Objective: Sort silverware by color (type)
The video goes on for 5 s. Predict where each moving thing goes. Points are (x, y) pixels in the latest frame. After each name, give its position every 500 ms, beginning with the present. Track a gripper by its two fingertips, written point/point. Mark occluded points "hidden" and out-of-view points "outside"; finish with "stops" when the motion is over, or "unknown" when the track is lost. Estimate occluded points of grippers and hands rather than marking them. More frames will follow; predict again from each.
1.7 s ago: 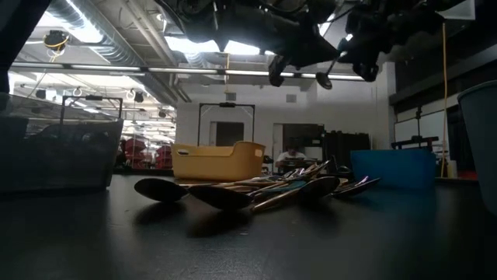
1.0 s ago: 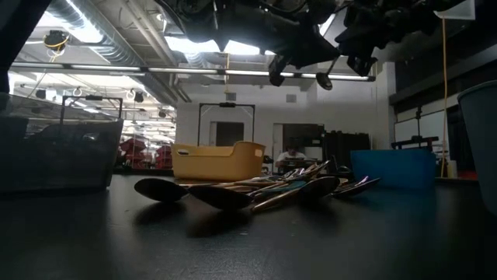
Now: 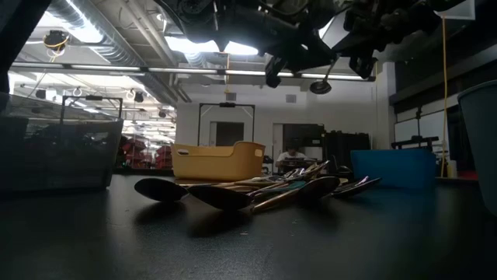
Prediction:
blue-handled spoon: (329, 70) (345, 95) (368, 114) (396, 130) (420, 146) (420, 149) (419, 152) hidden hidden hidden hidden
left gripper: (334, 61)/(338, 57) (328, 78)/(336, 72) (325, 85)/(335, 78) (325, 86)/(335, 79) (325, 87)/(335, 80) (328, 85)/(338, 79) (335, 104)/(344, 98) (298, 136)/(308, 131) (268, 162)/(279, 159) (266, 163)/(276, 161) (267, 172)/(275, 169)
right gripper: (332, 50)/(335, 53) (344, 73)/(348, 76) (364, 94)/(368, 96) (387, 112)/(392, 115) (407, 131)/(412, 133) (406, 135)/(412, 137) (407, 136)/(418, 138) (406, 130)/(416, 133) (405, 122)/(414, 127) (398, 116)/(407, 121) (394, 114)/(403, 120)

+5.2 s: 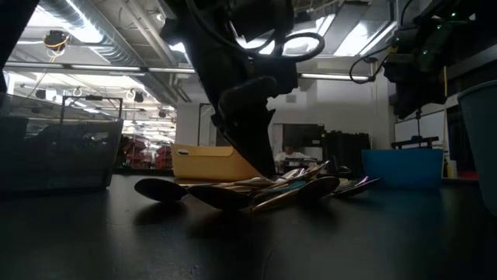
pale-handled silver fork: (276, 179) (276, 179) (276, 179) (276, 179) (275, 179) (272, 179) (266, 155) (263, 108) (245, 100) (235, 131) hidden
left gripper: (267, 177)/(275, 175) (268, 178)/(276, 176) (269, 180)/(276, 178) (270, 184)/(277, 183) (270, 184)/(276, 183) (270, 184)/(274, 183) (274, 158)/(278, 156) (264, 112)/(267, 109) (245, 105)/(248, 102) (232, 134)/(235, 132) (227, 156)/(230, 154)
right gripper: (394, 114)/(402, 119) (394, 114)/(402, 119) (394, 114)/(402, 119) (394, 114)/(402, 119) (394, 114)/(402, 119) (394, 114)/(402, 119) (394, 114)/(402, 119) (382, 108)/(388, 114) (361, 93)/(365, 99) (341, 70)/(342, 76) (331, 58)/(335, 62)

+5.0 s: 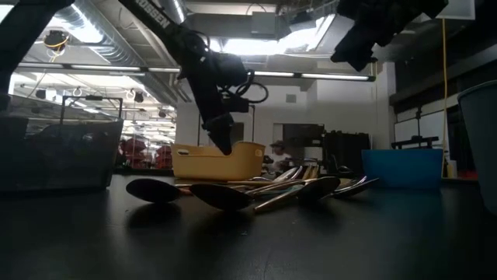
left gripper: (227, 156)/(230, 154) (223, 157)/(230, 156) (224, 156)/(230, 154) (233, 141)/(238, 140) (248, 123)/(255, 119) (254, 112)/(261, 106) (255, 125)/(264, 117) (261, 163)/(270, 159) (265, 181)/(273, 179) (266, 181)/(273, 179) (270, 184)/(278, 183)
right gripper: (331, 58)/(335, 62) (315, 74)/(319, 79) (309, 97)/(313, 101) (304, 116)/(309, 120) (304, 116)/(309, 120) (304, 116)/(309, 120) (305, 116)/(310, 120) (322, 107)/(326, 111) (340, 88)/(344, 92) (355, 63)/(359, 67) (360, 52)/(364, 56)

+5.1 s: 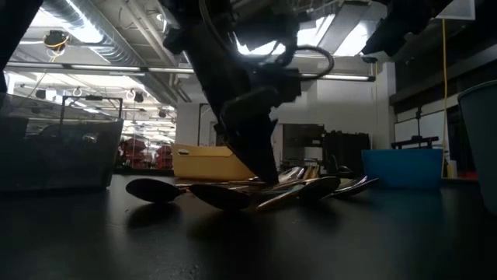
gold spoon: (284, 184) (285, 186) (284, 185) (286, 168) (291, 141) (290, 122) (248, 73) (143, 39) (66, 39) (32, 48) (28, 81)
dark-bowled metal spoon: (241, 194) (237, 195) (236, 195) (235, 195) (233, 195) stops
gold spoon: (290, 181) (292, 184) (292, 184) (297, 176) (304, 163) (296, 181) (294, 187) stops
left gripper: (271, 185)/(279, 184) (266, 191)/(276, 189) (264, 189)/(271, 188) (264, 173)/(269, 171) (267, 147)/(273, 145) (262, 127)/(268, 124) (220, 75)/(227, 71) (109, 31)/(116, 28) (6, 8)/(14, 4) outside outside

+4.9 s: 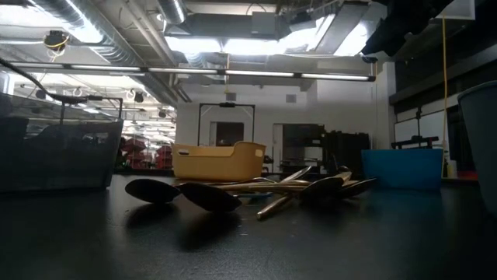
gold spoon: (25, 76) (39, 102) hidden hidden hidden hidden hidden hidden hidden hidden hidden
left gripper: outside outside outside outside outside (82, 45)/(88, 40) (165, 51)/(171, 45) (210, 98)/(217, 90) (231, 131)/(239, 124) (231, 149)/(239, 143) (228, 185)/(236, 184)

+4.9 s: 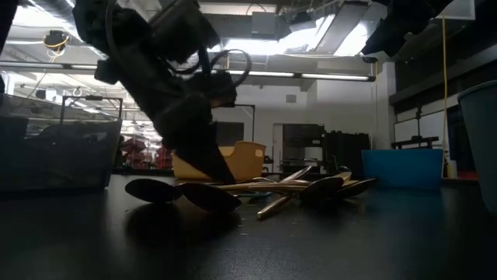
red-handled silver fork: (252, 184) (252, 184) (252, 184) (252, 177) (266, 136) (269, 102) (259, 81) (247, 87) (231, 103) (218, 121) (217, 132)
left gripper: (228, 185)/(236, 184) (229, 187)/(236, 185) (231, 187)/(235, 186) (234, 182)/(238, 180) (251, 143)/(257, 138) (257, 109)/(263, 104) (249, 89)/(254, 84) (238, 94)/(242, 90) (223, 107)/(226, 105) (208, 124)/(211, 123) (207, 135)/(211, 133)
right gripper: (361, 51)/(365, 54) (361, 51)/(365, 54) (361, 51)/(365, 54) (361, 51)/(365, 54) (361, 51)/(365, 54) (361, 51)/(365, 54) (361, 51)/(365, 54) (361, 51)/(365, 54) (361, 51)/(365, 54) (359, 56)/(363, 60) (343, 66)/(347, 70)

